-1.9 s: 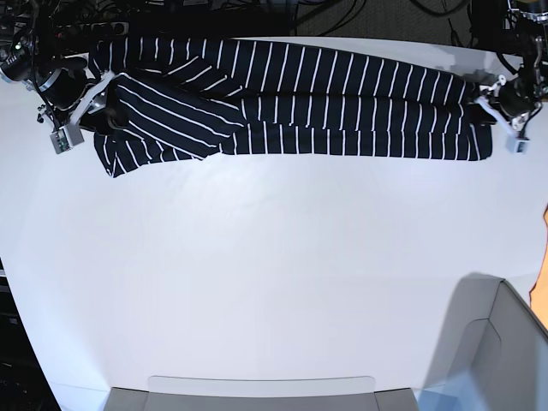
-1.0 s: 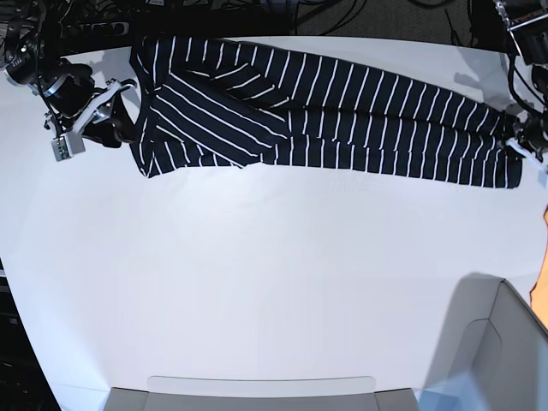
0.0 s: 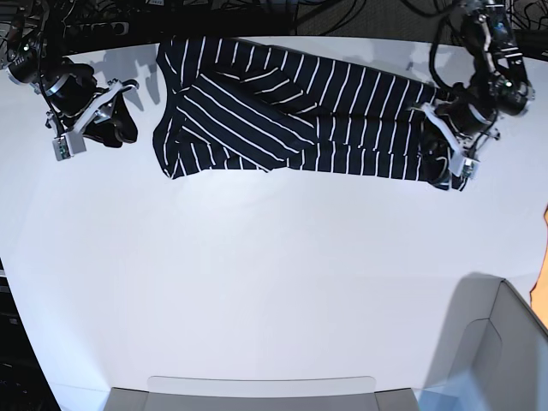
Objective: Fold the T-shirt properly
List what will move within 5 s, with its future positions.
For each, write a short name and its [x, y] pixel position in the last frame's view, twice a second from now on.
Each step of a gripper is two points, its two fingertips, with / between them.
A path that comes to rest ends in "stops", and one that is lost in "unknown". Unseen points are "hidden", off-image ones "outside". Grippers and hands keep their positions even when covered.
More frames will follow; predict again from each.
left gripper: [136, 140]/[121, 146] [139, 139]/[123, 145] [141, 137]/[126, 143] [141, 137]/[126, 143] [144, 138]/[129, 144] [155, 111]/[149, 117] [180, 107]/[176, 115] [178, 107]/[173, 115] [171, 103]/[165, 111] [185, 105]/[181, 114] [221, 123]/[217, 131]
right gripper: [431, 154]/[436, 158] [390, 149]/[395, 152] [371, 146]/[376, 150] [349, 121]/[356, 132] [406, 128]/[414, 135] [392, 131]/[399, 138] [390, 131]/[396, 139] stops

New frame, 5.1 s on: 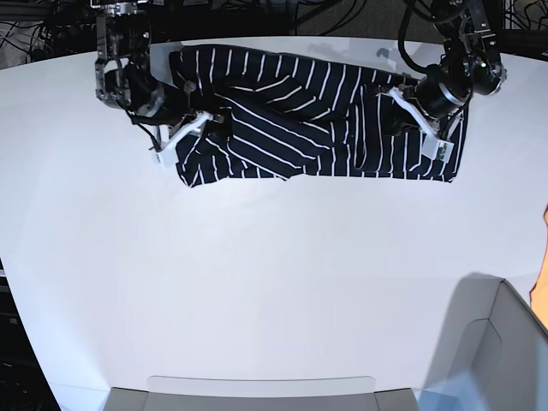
navy T-shirt with white stripes: [313, 119] [298, 144] [255, 183] [271, 197] [288, 197] [299, 195] [304, 191] [308, 188] [310, 188] [319, 186] [337, 189]
left gripper: [230, 127]/[225, 135] [208, 154]/[204, 160] [185, 215]/[177, 219] [246, 241]/[237, 243] [299, 216]/[290, 219] [311, 221]/[302, 225] [295, 247]/[285, 251] [266, 266]/[257, 270] [215, 251]/[206, 255] [257, 218]/[250, 224] [240, 243]/[231, 247]
right gripper: [388, 128]/[395, 135] [387, 126]/[395, 134] [398, 123]/[407, 129] [418, 117]/[428, 122] [417, 116]/[427, 120] [417, 123]/[427, 127] [418, 135]/[428, 139] [404, 152]/[413, 158] [342, 182]/[350, 191] [344, 176]/[351, 185] [378, 183]/[385, 189]

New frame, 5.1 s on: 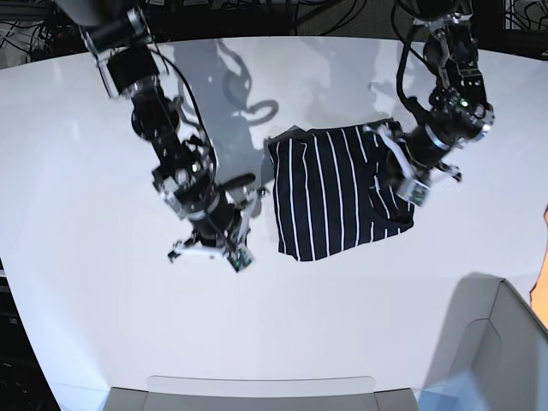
navy T-shirt with white stripes: [341, 190] [341, 190] [372, 205] [372, 208] [372, 209] [376, 214] [380, 219] [386, 224] [400, 231] [406, 231] [408, 229]
left gripper: [237, 247]/[228, 252] [280, 247]/[273, 254] [297, 199]/[289, 206] [220, 221]/[210, 225] [177, 218]/[168, 221] [178, 212]/[168, 214] [178, 205]/[168, 208] [179, 201]/[169, 203] [183, 202]/[172, 204] [187, 196]/[175, 199] [188, 169]/[173, 173]
right gripper: [384, 184]/[392, 190] [353, 159]/[359, 168] [406, 200]/[415, 206] [392, 211]/[401, 217] [329, 158]/[336, 167] [336, 162]/[343, 171] [343, 166]/[350, 174] [354, 182]/[362, 189] [382, 241]/[389, 248] [410, 230]/[419, 236] [439, 196]/[449, 200]

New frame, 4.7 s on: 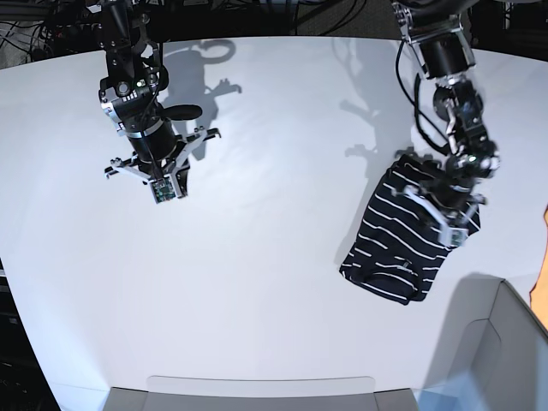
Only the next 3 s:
left gripper: [186, 193]/[174, 197] [189, 153]/[172, 157] outside outside outside outside outside
right gripper: [426, 220]/[435, 226] [448, 181]/[458, 182] [481, 77]/[491, 79] outside outside outside outside

